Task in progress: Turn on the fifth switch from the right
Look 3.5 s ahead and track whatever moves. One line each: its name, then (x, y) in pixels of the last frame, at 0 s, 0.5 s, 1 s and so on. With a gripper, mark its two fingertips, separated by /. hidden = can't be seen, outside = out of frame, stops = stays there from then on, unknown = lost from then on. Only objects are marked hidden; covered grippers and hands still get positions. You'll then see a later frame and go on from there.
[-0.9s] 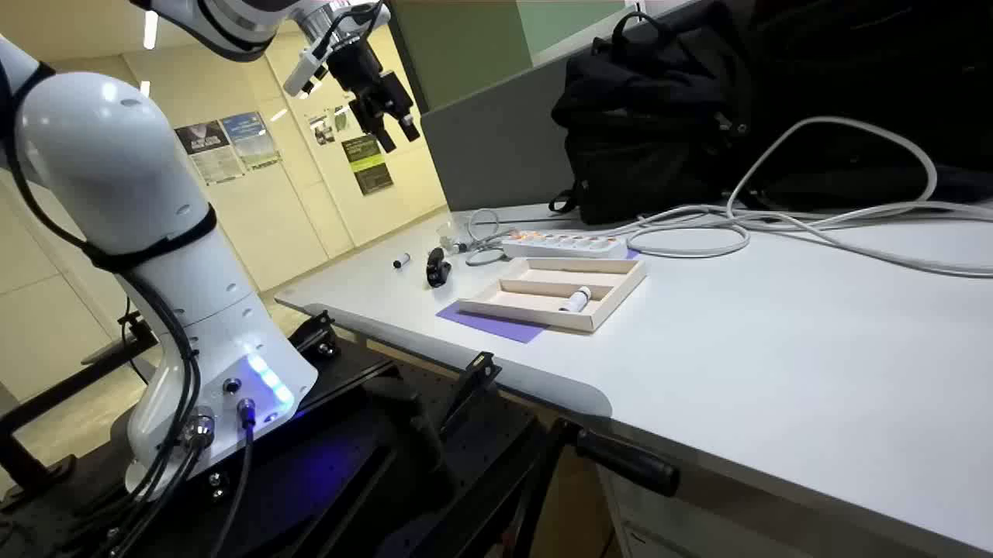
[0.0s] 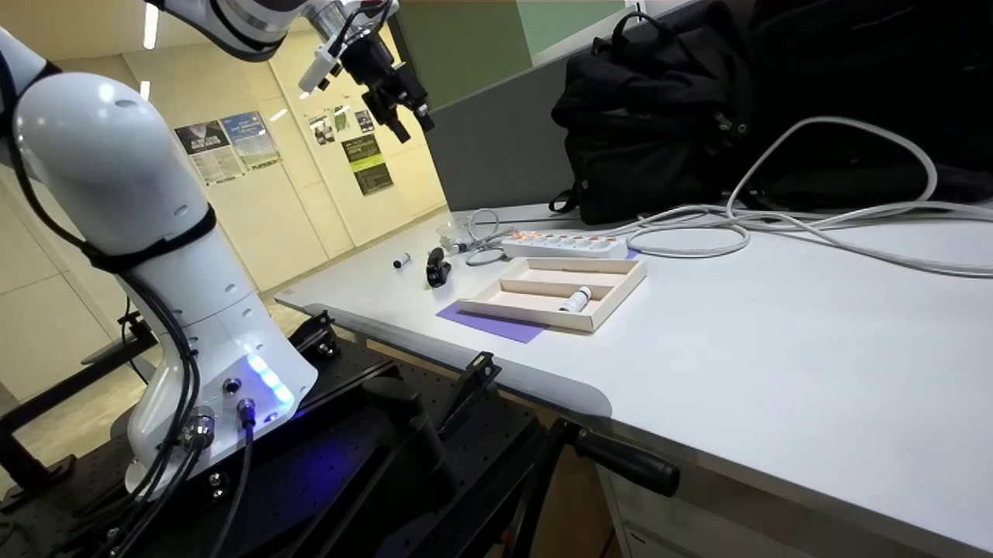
black two-finger robot gripper: (407, 139)/(428, 129) (465, 150)/(480, 143) (523, 161)/(532, 157) (547, 166)/(552, 164) (549, 187)/(553, 186) (550, 207)/(554, 205) (550, 219)/(555, 217) (551, 230)/(555, 229)

